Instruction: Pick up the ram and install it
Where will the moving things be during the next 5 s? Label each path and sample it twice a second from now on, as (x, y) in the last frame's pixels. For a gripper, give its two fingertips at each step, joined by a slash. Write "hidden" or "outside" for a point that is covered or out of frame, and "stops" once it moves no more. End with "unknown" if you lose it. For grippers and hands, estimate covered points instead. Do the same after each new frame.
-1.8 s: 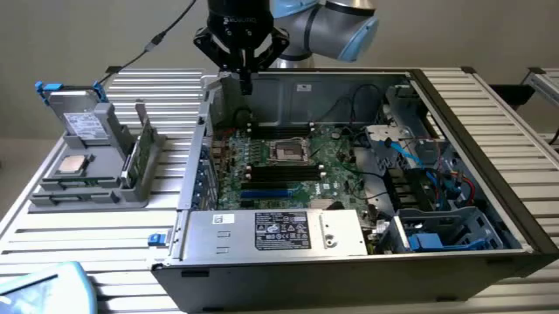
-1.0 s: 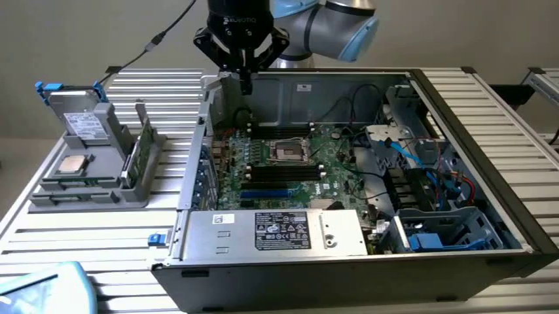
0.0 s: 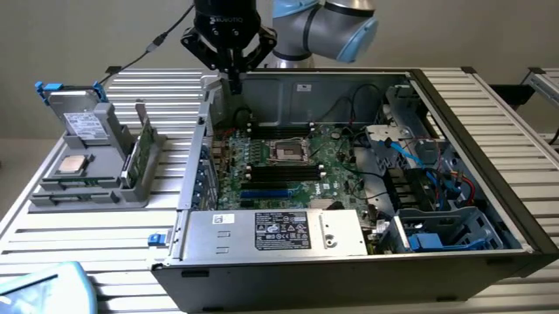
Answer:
black two-finger gripper: (234, 93)/(238, 93) (219, 93)/(224, 93) (204, 93)/(209, 93) (190, 93)/(195, 93) (177, 93)/(182, 93) (161, 94)/(166, 93) (145, 94)/(149, 93) (129, 94)/(134, 94) (114, 95)/(119, 94) (98, 96)/(103, 95) (82, 97)/(87, 96)

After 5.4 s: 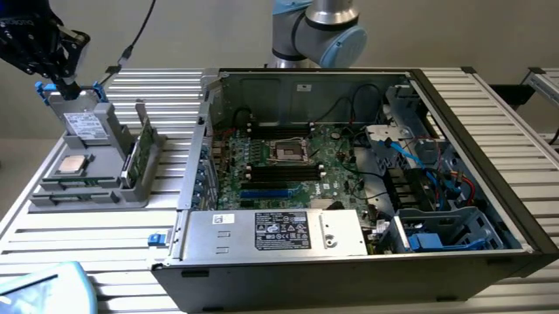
black two-finger gripper: (69, 98)/(74, 97) (57, 100)/(62, 99) (45, 103)/(50, 101) stops

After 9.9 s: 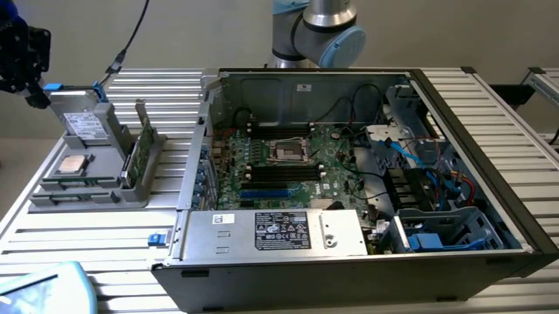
black two-finger gripper: (41, 107)/(45, 104) (40, 108)/(44, 105) (39, 109)/(42, 105) (37, 110)/(43, 105) (32, 114)/(47, 101) (33, 119)/(48, 106) (34, 125)/(48, 111) (35, 130)/(48, 116) (36, 135)/(49, 121) (36, 140)/(49, 126) (36, 145)/(48, 131)

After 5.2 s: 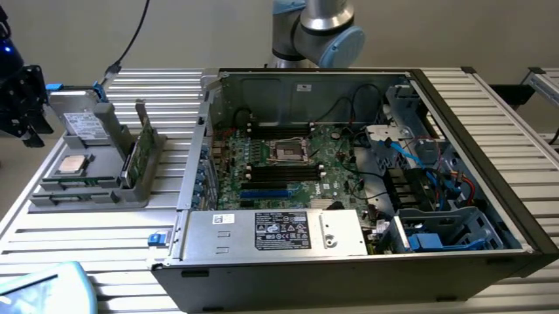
black two-finger gripper: (36, 147)/(47, 133) (36, 153)/(48, 138) (37, 160)/(48, 145) (39, 165)/(50, 151) (41, 171)/(52, 156) (44, 176)/(54, 161) (47, 180)/(57, 165) (52, 184)/(61, 169) (56, 188)/(65, 172) (60, 191)/(68, 175) (63, 194)/(71, 178)

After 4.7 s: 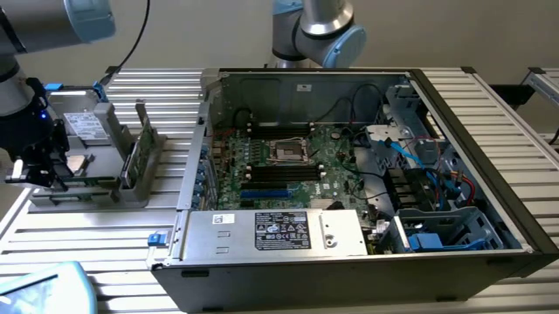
black two-finger gripper: (61, 192)/(70, 176) (64, 195)/(72, 179) (66, 198)/(74, 182) (69, 200)/(76, 185) (71, 202)/(78, 187) (73, 205)/(80, 190) stops

